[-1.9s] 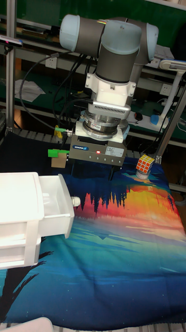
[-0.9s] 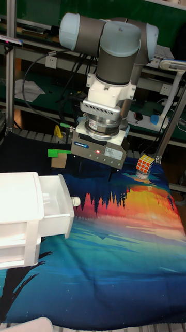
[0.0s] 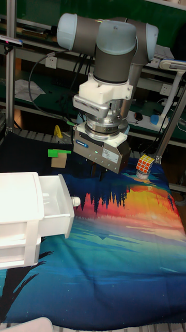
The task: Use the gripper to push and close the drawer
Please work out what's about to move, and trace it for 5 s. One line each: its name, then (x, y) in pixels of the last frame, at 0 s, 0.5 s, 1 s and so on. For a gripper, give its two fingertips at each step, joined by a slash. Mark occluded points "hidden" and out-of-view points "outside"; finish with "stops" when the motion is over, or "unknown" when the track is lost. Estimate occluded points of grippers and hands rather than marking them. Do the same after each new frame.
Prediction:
gripper: (92, 177)/(101, 181) (93, 178)/(97, 179) (92, 177)/(96, 179) (91, 176)/(94, 177) (89, 175)/(92, 177) (88, 175)/(91, 176) (87, 174)/(90, 175) (86, 173)/(89, 175) (85, 173)/(89, 174) (82, 172)/(85, 173) (77, 170)/(81, 171)

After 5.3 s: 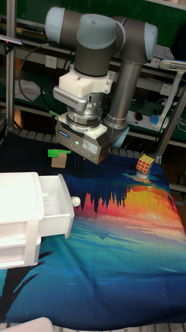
white plastic drawer with knob: (47, 207) (47, 207) (47, 207) (47, 207) (47, 207) (47, 207) (44, 207) (40, 207) (36, 208) (30, 208) (26, 208)
gripper: (75, 168)/(78, 169) (73, 171)/(76, 172) (72, 177)/(76, 178) (71, 182)/(75, 184) (72, 188)/(76, 189) (72, 193)/(75, 195) (68, 194)/(71, 196) (63, 194)/(66, 195) (57, 193)/(61, 194) (50, 191)/(54, 193) (45, 190)/(49, 192)

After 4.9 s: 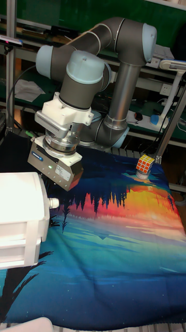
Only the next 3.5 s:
white plastic drawer with knob: (26, 208) (23, 207) (21, 206) (19, 205) stops
white plastic drawer cabinet: (19, 219) (18, 218) (17, 217) stops
gripper: (45, 190)/(49, 192) (43, 189)/(47, 191) (41, 188)/(45, 190) (44, 186)/(47, 188) (58, 183)/(62, 185) (68, 178)/(72, 180) (78, 174)/(82, 175) (82, 172)/(86, 173)

